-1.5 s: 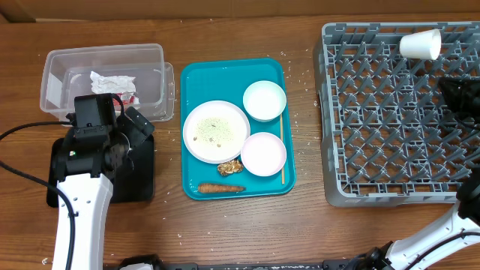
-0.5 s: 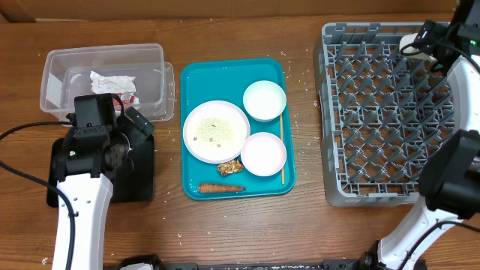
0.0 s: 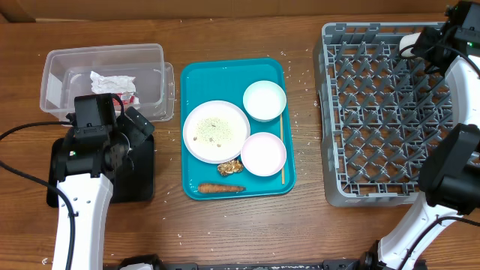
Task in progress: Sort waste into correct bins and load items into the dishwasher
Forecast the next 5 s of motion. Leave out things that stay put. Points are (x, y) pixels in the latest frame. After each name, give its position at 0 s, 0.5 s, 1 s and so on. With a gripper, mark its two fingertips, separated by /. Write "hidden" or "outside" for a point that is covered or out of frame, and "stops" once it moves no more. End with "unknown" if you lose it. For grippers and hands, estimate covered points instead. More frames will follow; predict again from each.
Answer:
white cup: (420, 45) (423, 44) (426, 43) (403, 49) (407, 59) (409, 70) (409, 73) (409, 73) stops
robot's right gripper: (422, 42)/(438, 49) (427, 44)/(427, 44) (435, 38)/(435, 38) (403, 55)/(403, 55) (423, 61)/(423, 61) (433, 72)/(433, 72) (460, 89)/(460, 92) (404, 46)/(406, 46) (410, 58)/(411, 59) (422, 69)/(424, 70) (427, 47)/(429, 48)

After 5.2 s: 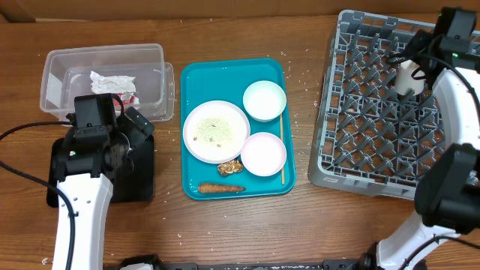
white cup: (409, 77) (409, 78) (409, 78) (410, 77) (411, 75) (408, 72) (403, 68) (400, 65) stops
grey dishwasher rack: (410, 110) (410, 110) (410, 110) (410, 111) (410, 112) (408, 108) (406, 103) (403, 100) stops
robot's right gripper: (422, 48)/(425, 49) (414, 67)/(417, 68) (388, 40)/(407, 48) (322, 65)/(344, 70) (321, 80)/(330, 81) (322, 89)/(328, 88) (321, 96)/(326, 94) (318, 86)/(324, 85) (307, 90)/(332, 86) (276, 69)/(307, 67) (238, 96)/(262, 94)

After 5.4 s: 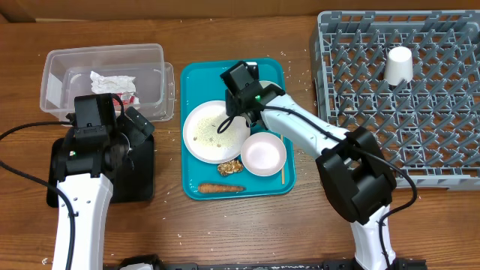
white bowl: (265, 100) (265, 96) (323, 74) (403, 66) (425, 74) (424, 81) (432, 88) (431, 94) stops
robot's right gripper: (233, 101)/(250, 101) (243, 103)/(243, 103) (296, 58)/(296, 58) (423, 49)/(423, 49) (434, 63)/(434, 63) (440, 68)/(440, 69) (469, 80)/(469, 88) (471, 52)/(478, 61) (289, 84)/(324, 91) (239, 132)/(270, 135) (237, 152)/(256, 154)

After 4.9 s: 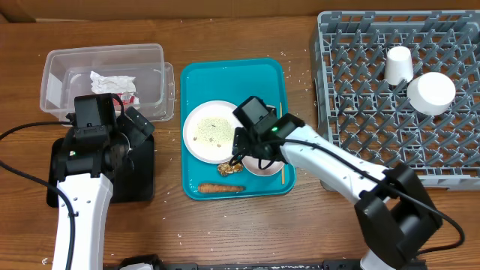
pink bowl: (263, 154) (264, 154) (264, 155) (329, 100) (379, 91) (409, 97) (408, 99) (411, 106) (418, 117) (418, 128) (418, 130)
robot's right gripper: (238, 147)/(263, 150) (242, 154)/(251, 154) (241, 155)/(241, 155) (300, 88)/(300, 88) (431, 80)/(431, 80) (422, 94)/(422, 94) (422, 95)/(422, 95) (418, 101)/(418, 101) (438, 110)/(438, 110) (465, 106)/(468, 113) (382, 31)/(415, 49)

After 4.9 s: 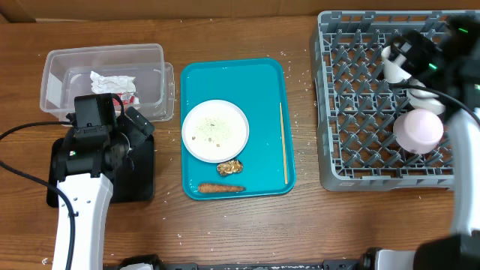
robot's left gripper: (114, 152)/(142, 122) (115, 152)/(142, 122) (114, 152)/(142, 122) (114, 152)/(142, 122) (114, 152)/(142, 122) (115, 152)/(142, 122) (114, 152)/(142, 122) (113, 152)/(140, 123) (168, 141)/(190, 116) (225, 128)/(264, 122) (229, 110)/(265, 110)
robot's right gripper: (390, 40)/(421, 59) (365, 42)/(392, 51) (392, 54)/(395, 54) (408, 58)/(413, 59) (306, 38)/(335, 38) (244, 104)/(274, 98) (264, 104)/(297, 103) (386, 58)/(426, 76) (425, 61)/(464, 86) stops

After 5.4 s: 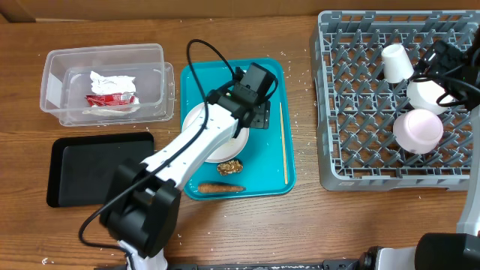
white plate with crumbs: (215, 131) (215, 131) (215, 131) (215, 131) (217, 124) (219, 119) (180, 121) (141, 123) (126, 129) (118, 136) (109, 144)
robot's left gripper: (231, 113)/(260, 115) (234, 127)/(257, 131) (238, 128)/(257, 132) (241, 132)/(253, 135) (248, 131)/(249, 132) (251, 127)/(251, 127) (230, 125)/(230, 125) (183, 108)/(183, 108) (120, 106)/(121, 106) (119, 104)/(119, 104) (132, 112)/(132, 112)

